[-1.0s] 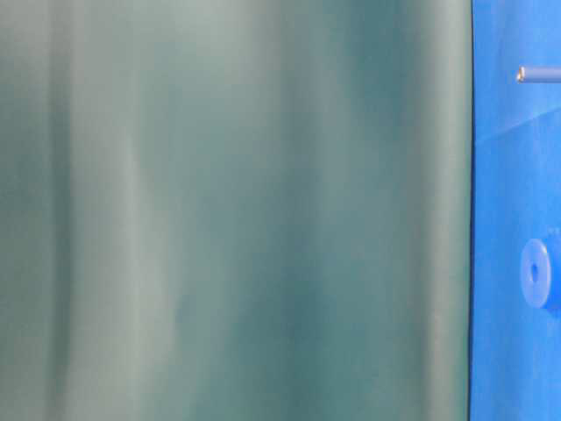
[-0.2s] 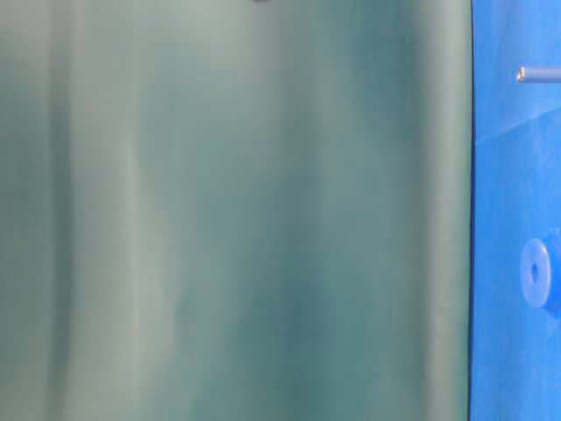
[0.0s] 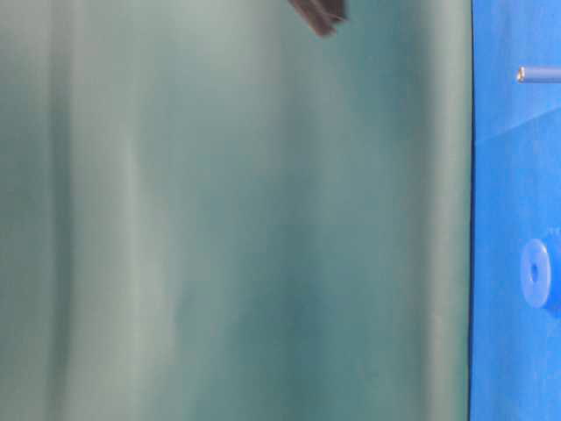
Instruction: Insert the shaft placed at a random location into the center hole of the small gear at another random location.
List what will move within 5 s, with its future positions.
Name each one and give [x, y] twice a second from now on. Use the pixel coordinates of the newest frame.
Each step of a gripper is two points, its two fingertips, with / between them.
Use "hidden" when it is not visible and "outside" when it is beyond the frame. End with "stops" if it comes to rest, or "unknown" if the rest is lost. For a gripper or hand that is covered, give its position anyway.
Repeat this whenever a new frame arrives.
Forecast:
light blue metal shaft: [550, 75] [550, 75] [550, 75] [550, 74] [520, 76] [470, 101] [469, 159] [459, 251] [481, 273] [505, 276] [472, 279]
black robot gripper: [342, 18]/[328, 32] [478, 68]/[449, 67] [545, 83]/[508, 77] [535, 83]/[517, 80] [499, 84]/[490, 83] [445, 109]/[437, 108] [443, 167]/[436, 166] [434, 259]/[428, 255] [456, 283]/[450, 278] [478, 287]/[473, 282] [446, 288]/[441, 282]

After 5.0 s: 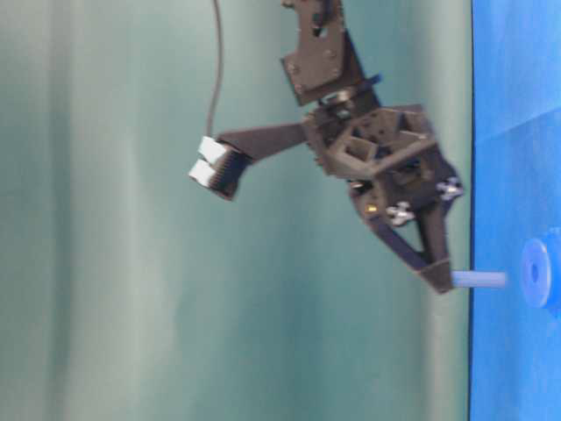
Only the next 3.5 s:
light blue metal shaft: [472, 279] [494, 276] [515, 274] [535, 273] [551, 273] stops
black robot gripper: [446, 288]/[441, 282] [468, 286]/[463, 281] [490, 284]/[484, 279] [511, 283]/[505, 279] [522, 284]/[515, 279] [475, 297]/[468, 284] [437, 297]/[430, 283] [420, 234]/[412, 225]

